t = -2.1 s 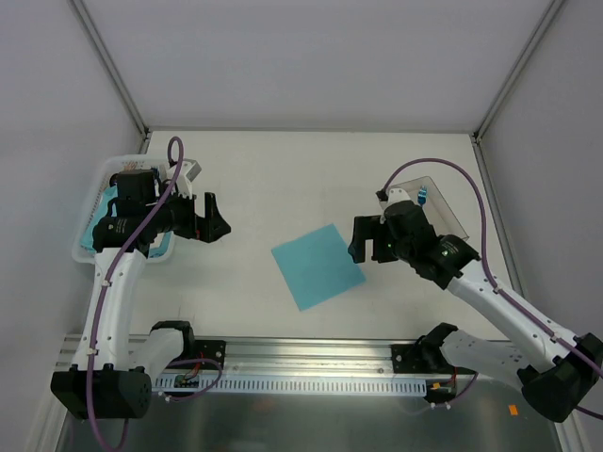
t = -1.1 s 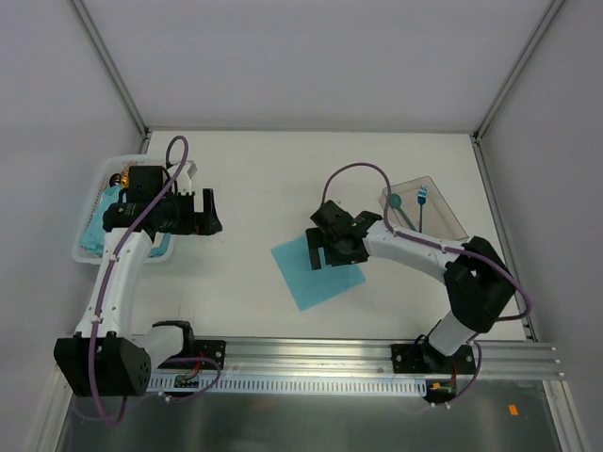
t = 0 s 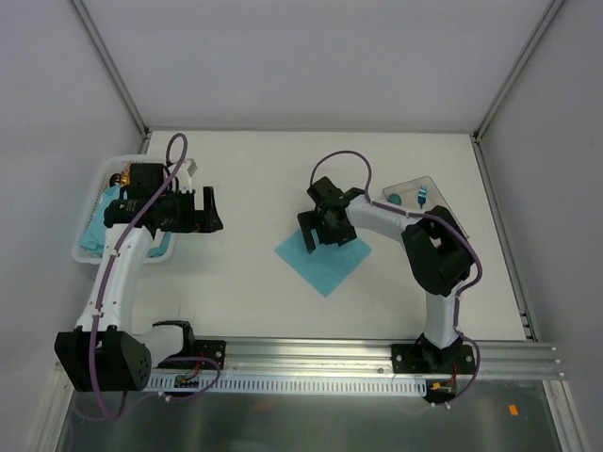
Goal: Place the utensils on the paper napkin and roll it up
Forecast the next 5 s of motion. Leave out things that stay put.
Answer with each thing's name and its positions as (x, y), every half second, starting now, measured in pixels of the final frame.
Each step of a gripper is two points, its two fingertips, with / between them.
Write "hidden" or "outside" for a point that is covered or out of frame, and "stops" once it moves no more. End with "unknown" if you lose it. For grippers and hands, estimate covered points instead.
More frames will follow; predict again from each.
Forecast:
shiny blue fork: (421, 216) (421, 216) (421, 216) (421, 216) (421, 216) (421, 216) (420, 212) (418, 203) (388, 198) (331, 218) (312, 229)
robot's left gripper: (192, 225)/(222, 225) (196, 219)/(226, 220) (197, 217)/(226, 218) (210, 217)/(235, 221) (213, 217)/(237, 220) (211, 217)/(236, 220) (210, 217)/(235, 221) (210, 215)/(235, 219) (205, 210)/(231, 214) (197, 213)/(226, 214) (195, 215)/(225, 215)
robot's right gripper: (311, 251)/(338, 244) (307, 245)/(334, 241) (308, 235)/(336, 230) (418, 177)/(435, 178) (422, 210)/(433, 212) (419, 211)/(426, 213) (421, 213)/(421, 213) (426, 190)/(426, 190) (388, 184)/(388, 184) (321, 219)/(321, 219) (314, 223)/(314, 223)

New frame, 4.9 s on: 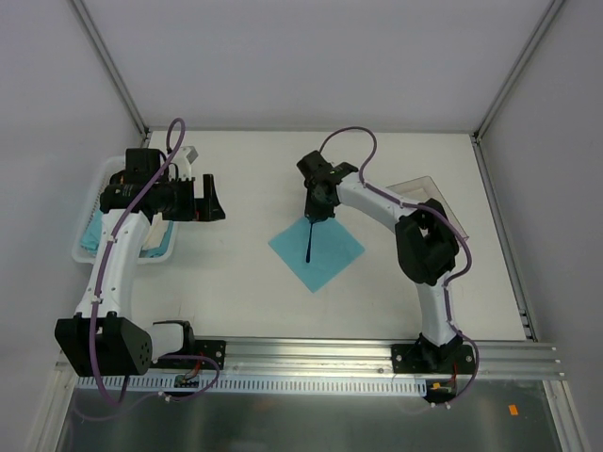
teal spoon: hidden hidden hidden hidden hidden hidden (399, 218) (399, 218) (399, 218) (400, 218) (388, 191)
robot's right gripper: (313, 221)/(313, 221) (321, 224)/(321, 224) (321, 224)/(321, 224) (322, 226)/(322, 226) (322, 228)/(323, 229) (317, 226)/(327, 227) (374, 174)/(381, 175) (406, 203)/(411, 204) (398, 216)/(403, 216) (401, 218)/(401, 218) (409, 173)/(409, 173)

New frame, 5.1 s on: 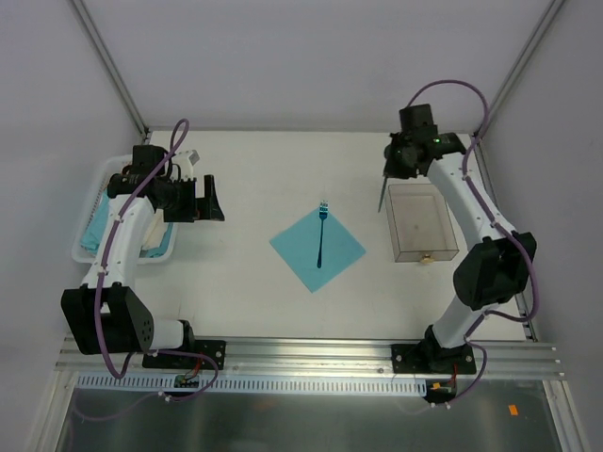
teal spoon: (385, 185) (318, 230) (311, 231) (313, 233) (316, 235) stops
robot's left gripper: (195, 219)/(224, 218) (194, 219)/(223, 217) (194, 219)/(223, 218) (194, 219)/(223, 218) (194, 219)/(223, 218) (194, 219)/(223, 218) (195, 220)/(224, 218) (197, 220)/(226, 218) (219, 227)/(232, 224) (245, 233)/(250, 232) (254, 237)/(257, 236)
robot's right gripper: (387, 176)/(387, 176) (315, 229)/(315, 229) (314, 225)/(314, 225) (318, 228)/(318, 228) (319, 231)/(319, 231) (319, 232)/(320, 232) (317, 234)/(321, 234) (315, 231)/(320, 232) (332, 222)/(337, 222) (357, 249)/(374, 253) (353, 255)/(370, 261)

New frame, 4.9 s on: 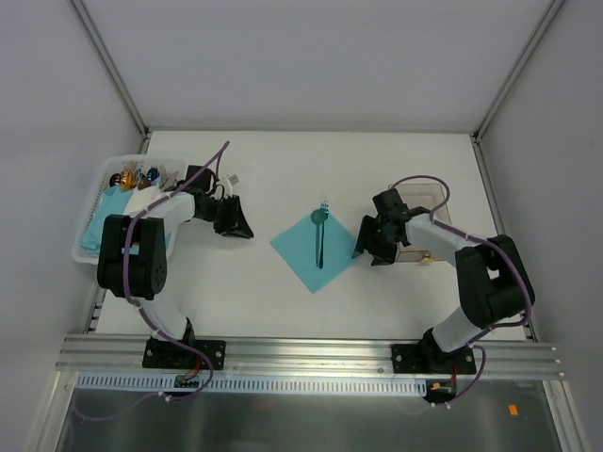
robot's left gripper: (251, 236)/(254, 235) (262, 243)/(268, 240) (273, 242)/(280, 239) (281, 243)/(288, 240) (279, 245)/(287, 242) (275, 244)/(283, 241) (271, 243)/(279, 242) (270, 244)/(277, 242) (270, 243)/(277, 242) (270, 236)/(277, 235) (279, 229)/(284, 233)
robot's right gripper: (354, 256)/(372, 263) (351, 252)/(368, 258) (349, 249)/(364, 254) (346, 246)/(359, 251) (345, 245)/(358, 250) (336, 234)/(347, 238) (326, 233)/(329, 234) (318, 231)/(319, 232) (312, 235)/(316, 236) (312, 234)/(315, 235) (343, 228)/(359, 233)

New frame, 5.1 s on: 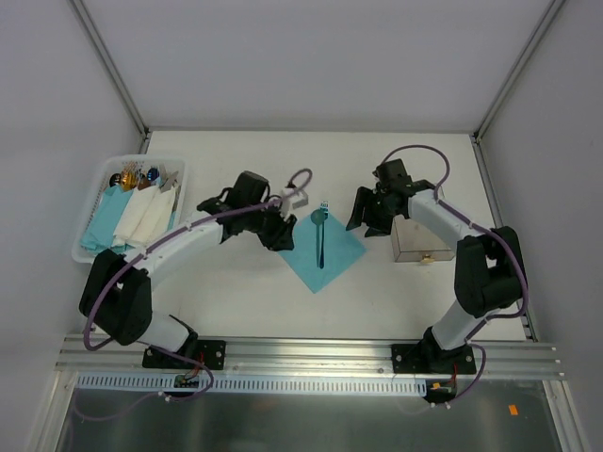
robot's left gripper: (291, 242)/(294, 247) (304, 288)/(303, 295) (312, 289)/(310, 296) (317, 290)/(315, 296) (318, 291)/(317, 291) (318, 289)/(318, 290) (323, 261)/(323, 261) (324, 253)/(324, 253) (325, 249)/(325, 249) (325, 248)/(325, 248) (300, 218)/(307, 233)
robot's right gripper: (348, 229)/(366, 234) (357, 224)/(374, 230) (357, 225)/(373, 231) (357, 227)/(373, 233) (358, 227)/(374, 233) (356, 227)/(372, 233) (354, 233)/(369, 239) (352, 248)/(358, 251) (337, 254)/(340, 256) (330, 262)/(332, 263) (328, 262)/(330, 264)

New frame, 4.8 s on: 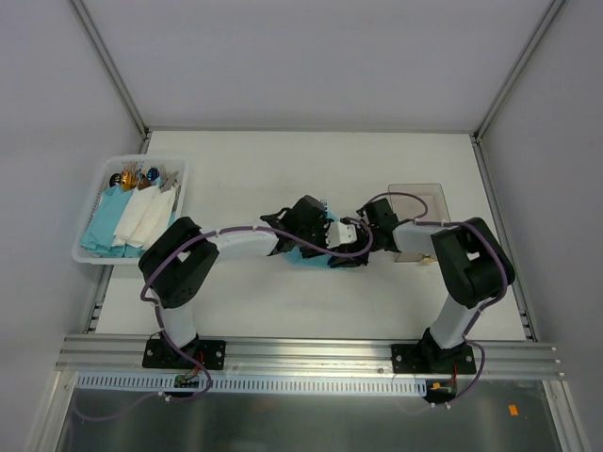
teal paper napkin: (318, 241) (318, 241) (318, 241) (318, 241) (318, 240) (318, 239) (316, 236) (316, 234) (316, 234) (309, 233) (305, 233)
robot's left gripper: (321, 241)/(323, 252) (300, 224)/(302, 226) (311, 254)/(311, 255) (310, 254)/(311, 254) (310, 253)/(311, 253) (310, 252)/(311, 252) (310, 250)/(310, 250) stops
robot's right gripper: (329, 263)/(331, 264) (327, 262)/(329, 264) (327, 260)/(329, 261) (326, 258)/(328, 259) (337, 244)/(349, 250) (345, 259)/(360, 270) (340, 240)/(352, 250) (345, 235)/(356, 244) (350, 241)/(351, 241) (333, 232)/(333, 232) (321, 234)/(321, 234)

